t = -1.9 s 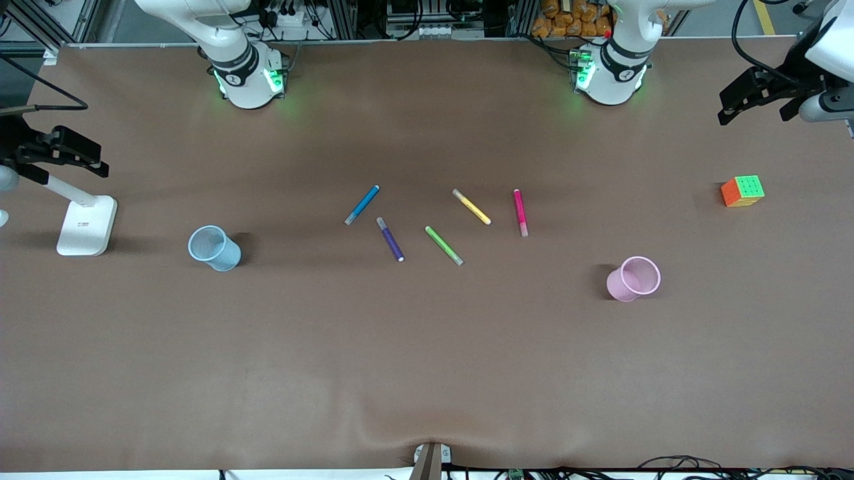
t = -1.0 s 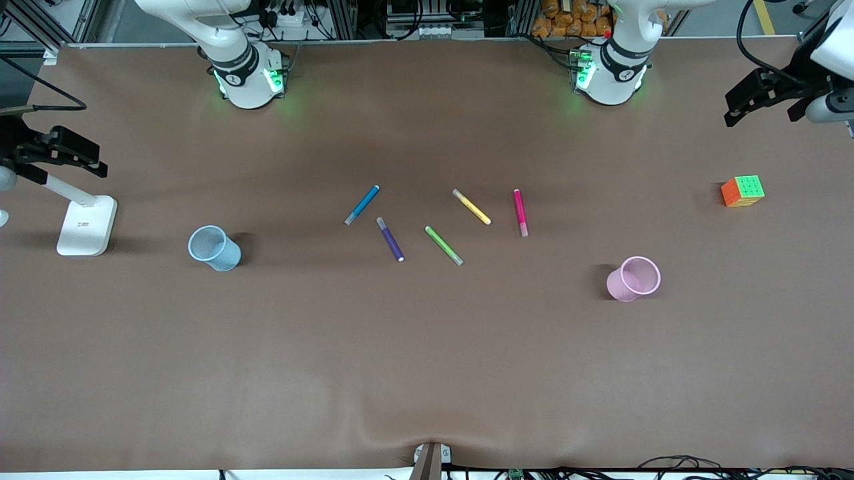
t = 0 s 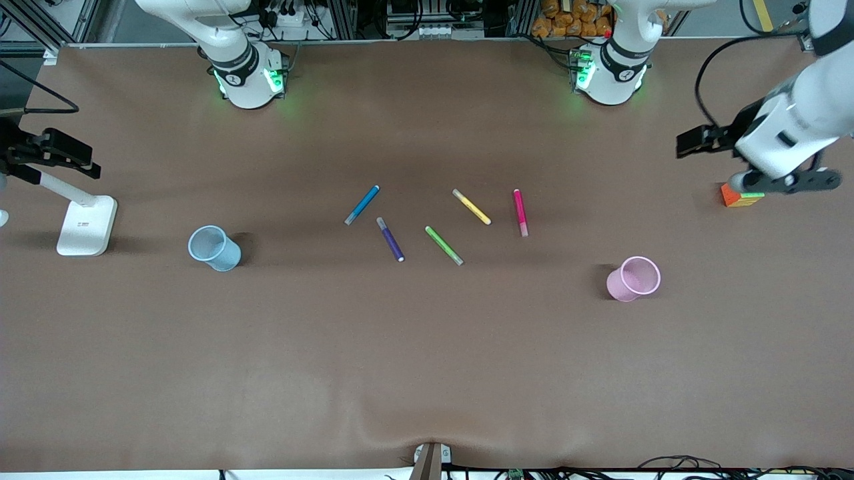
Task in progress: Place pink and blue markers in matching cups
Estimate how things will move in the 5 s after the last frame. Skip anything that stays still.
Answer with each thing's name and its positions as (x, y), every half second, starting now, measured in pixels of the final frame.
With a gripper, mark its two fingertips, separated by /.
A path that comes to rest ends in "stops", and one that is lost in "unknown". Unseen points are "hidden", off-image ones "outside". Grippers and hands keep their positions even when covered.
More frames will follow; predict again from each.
pink marker: (520, 212) (520, 212) (520, 212) (520, 212) (520, 212) (521, 213) (525, 215) (529, 218) (564, 221) (611, 233) hidden
robot's left gripper: (682, 155)/(734, 153) (617, 181)/(664, 178) (552, 206)/(592, 200) (524, 223)/(561, 218) (514, 232)/(547, 228) (518, 230)/(539, 227) (521, 232)/(533, 230) (525, 237)/(531, 236) (566, 243)/(573, 242) (618, 256)/(625, 255) (650, 270)/(659, 268)
robot's right gripper: (43, 179)/(98, 173) (41, 180)/(96, 175) (74, 214)/(124, 210) (92, 226)/(138, 226) (164, 216)/(205, 228) (252, 210)/(285, 233) (307, 211)/(333, 233) (329, 211)/(350, 229) (339, 212)/(354, 225) (343, 215)/(355, 225) (350, 217)/(354, 220)

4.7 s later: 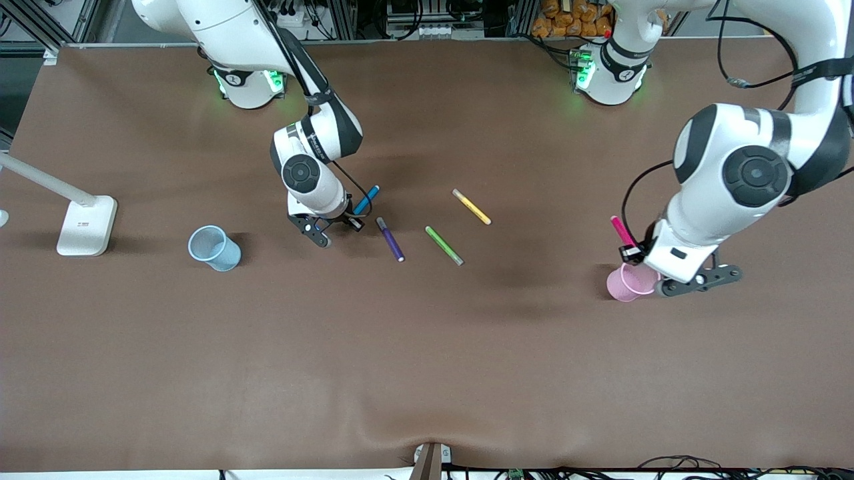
pink marker: (627, 239) hidden hidden hidden hidden (664, 289) (652, 290) (641, 285) stops
blue marker: (362, 204) (350, 202) (326, 206) (269, 224) (227, 245) (198, 269) (189, 270) (199, 261) (205, 255) stops
robot's left gripper: (634, 262)/(642, 261) (659, 272)/(667, 270) (673, 279)/(683, 278) (674, 296)/(684, 295) (674, 305)/(684, 304) (663, 308)/(672, 307) (654, 310)/(663, 308) (642, 300)/(650, 298) (637, 295)/(645, 293) stops
robot's right gripper: (346, 216)/(355, 224) (345, 214)/(350, 218) (316, 220)/(321, 223) (252, 252)/(259, 252) (220, 272)/(228, 271) (199, 285)/(207, 283) (190, 286)/(198, 284) (200, 276)/(207, 274) (202, 270)/(209, 268) (206, 266)/(213, 264) (198, 267)/(217, 262)

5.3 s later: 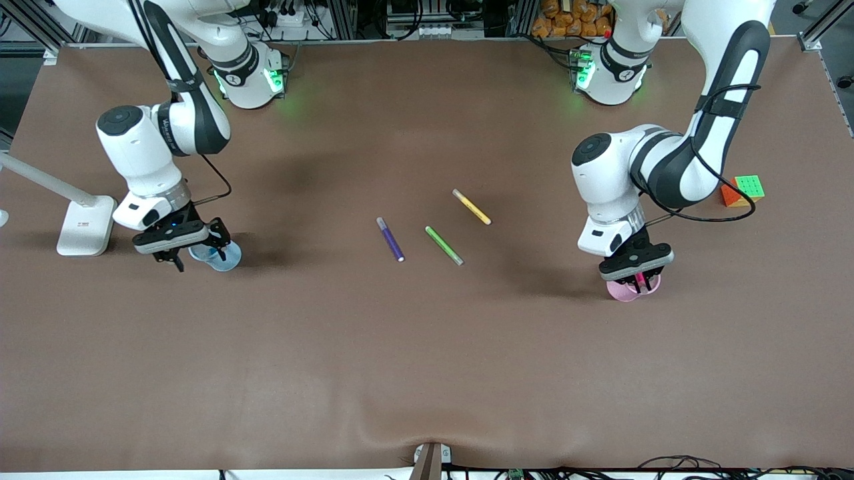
robot's left gripper: (641, 291)/(649, 289) (631, 293)/(667, 282) (631, 295)/(675, 280) (635, 296)/(679, 280) (645, 288)/(693, 273) (640, 268)/(689, 255) (645, 235)/(696, 223) (659, 195)/(714, 185) (684, 177)/(744, 172) (733, 167)/(793, 163) (726, 135)/(788, 132)
robot's right gripper: (183, 270)/(221, 260) (142, 270)/(186, 264) (86, 263)/(131, 260) (44, 216)/(94, 214) (37, 185)/(94, 181) (39, 182)/(95, 177) (32, 183)/(90, 178) (22, 177)/(82, 172) stops

